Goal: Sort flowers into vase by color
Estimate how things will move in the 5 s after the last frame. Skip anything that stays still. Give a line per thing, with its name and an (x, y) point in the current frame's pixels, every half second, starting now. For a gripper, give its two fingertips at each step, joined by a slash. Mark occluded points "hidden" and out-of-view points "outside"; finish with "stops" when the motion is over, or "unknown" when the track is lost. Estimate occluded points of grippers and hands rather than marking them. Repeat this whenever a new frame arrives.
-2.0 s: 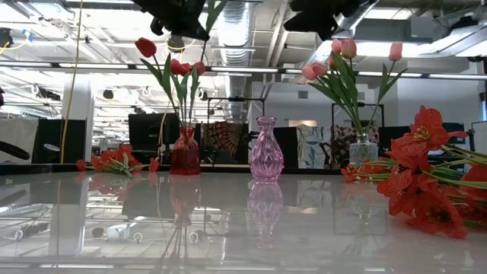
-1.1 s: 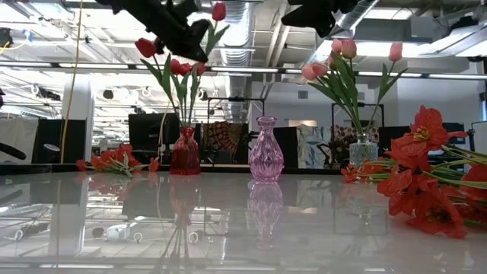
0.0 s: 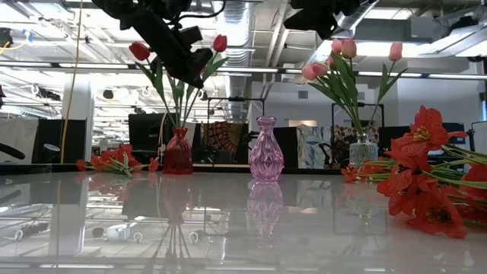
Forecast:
red tulip: (204, 82) (198, 88) (191, 93) (196, 94) stops
orange-red flower bunch: (399, 170) (399, 170) (399, 170) (399, 170) (399, 170) (399, 170) (399, 170) (399, 170) (392, 162) (377, 145) hidden
robot's left gripper: (201, 87)/(201, 87) (192, 87)/(192, 87) (188, 97)/(190, 97) (188, 90)/(197, 91) (198, 63)/(203, 62) outside outside (209, 24)/(197, 5) (206, 49)/(194, 35) (206, 50)/(193, 36) (207, 67)/(200, 55)
robot's right gripper: (292, 5)/(286, 26) (292, 5)/(286, 26) (292, 5)/(286, 26) (292, 4)/(286, 25) (292, 5)/(286, 26) (356, 48)/(348, 72) (457, 118)/(460, 117) (466, 170)/(472, 163) (469, 193)/(475, 190) (405, 126)/(406, 127) outside/(278, 0)

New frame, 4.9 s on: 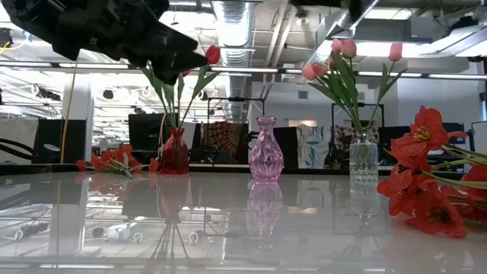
orange-red flower bunch: hidden hidden hidden (270, 32) (265, 45) (259, 61) (257, 79) stops
robot's left gripper: (207, 59)/(197, 46) (196, 93)/(191, 84) (188, 105)/(181, 95) (191, 101)/(186, 91) (191, 100)/(187, 89) (191, 100)/(187, 89) (193, 97)/(189, 85) (190, 99)/(186, 84) (182, 107)/(177, 93) (130, 119)/(127, 118) (108, 147)/(121, 148)
robot's right gripper: (297, 6)/(298, 8) (251, 34)/(252, 35) (265, 46)/(266, 48) (265, 52)/(266, 54) (259, 68)/(260, 69) (257, 80)/(259, 82) (262, 82)/(268, 86) (290, 78)/(290, 94) (390, 35)/(356, 67) outside outside

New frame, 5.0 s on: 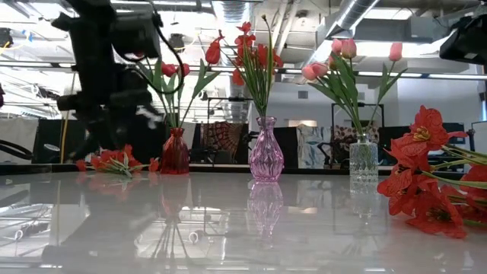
orange-red flower bunch: (117, 162) (117, 162) (117, 162) (121, 161) (131, 151) (145, 126) (174, 69) (204, 6) hidden hidden (291, 19)
robot's left gripper: (108, 147)/(121, 148) (114, 160)/(134, 158) (111, 169)/(130, 166) (106, 174)/(120, 173) (104, 174)/(105, 174) (118, 146)/(118, 145) (146, 72)/(146, 72) outside outside outside (298, 19)/(298, 19)
robot's right gripper: outside outside outside outside outside outside outside outside outside outside/(453, 98) outside/(452, 98)

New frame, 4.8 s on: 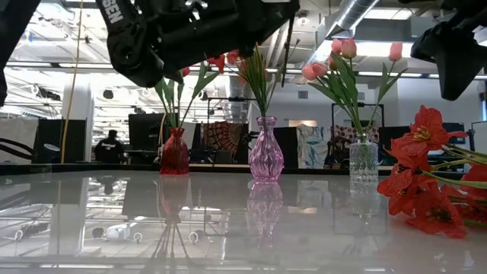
orange-red flower bunch: (289, 15) (294, 24) (298, 32) (295, 39) (292, 46) (289, 53) (291, 60) (293, 67) (290, 67) (287, 66) (284, 65)
robot's left gripper: (297, 4)/(297, 4) (297, 37)/(297, 36) (295, 48)/(295, 48) (293, 59)/(293, 59) (281, 65)/(281, 65) (281, 74)/(281, 74) (281, 87)/(281, 87) (280, 92)/(284, 91) (281, 87)/(291, 86) (275, 83)/(285, 84) (267, 87)/(275, 88)

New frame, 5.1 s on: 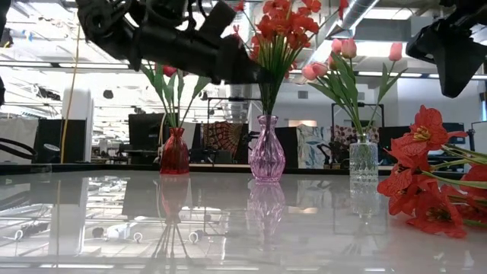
orange-red flower bunch: (283, 65) (283, 65) (283, 65) (283, 65) (283, 65) (283, 65) (283, 65) (282, 65) (277, 65) stops
orange-red flower bunch: (440, 177) (440, 177) (440, 177) (440, 171) (440, 166) (414, 102) (372, 8) (346, 29) (313, 35) (291, 41) (286, 48)
robot's left gripper: (268, 79)/(275, 80) (245, 85)/(247, 85) (226, 84)/(223, 81) (214, 84)/(208, 80) (210, 83)/(203, 77) (208, 84)/(201, 77) (216, 86)/(214, 80) (212, 109)/(212, 106) stops
robot's right gripper: outside/(451, 95) outside outside outside outside outside outside (338, 46)/(339, 47) (306, 28)/(307, 29) (291, 32)/(291, 33) (282, 51)/(282, 52)

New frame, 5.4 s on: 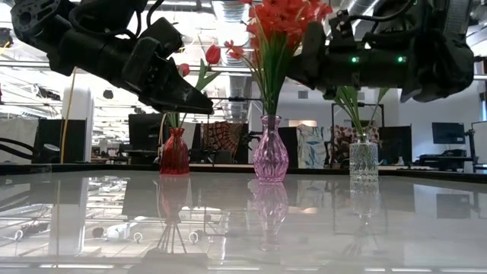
orange-red flower bunch: (283, 56) (274, 64) (274, 66) (283, 71) (286, 73) stops
robot's left gripper: (211, 110)/(212, 106) (211, 112)/(211, 109) (210, 114)/(210, 111) (210, 114)/(210, 111) (210, 113)/(210, 109) (215, 35)/(211, 19) (166, 25)/(161, 11) (148, 67)/(144, 54) (139, 85)/(135, 73) (130, 80)/(125, 66) (125, 74)/(116, 58)
robot's right gripper: (275, 67)/(276, 68) (269, 83)/(270, 84) (266, 81)/(272, 86) (272, 93)/(281, 97) (320, 74)/(320, 83) (367, 62)/(359, 86) (358, 63)/(357, 64) (357, 89)/(357, 89) (358, 102)/(358, 102) (354, 113)/(354, 113) (363, 118)/(363, 118)

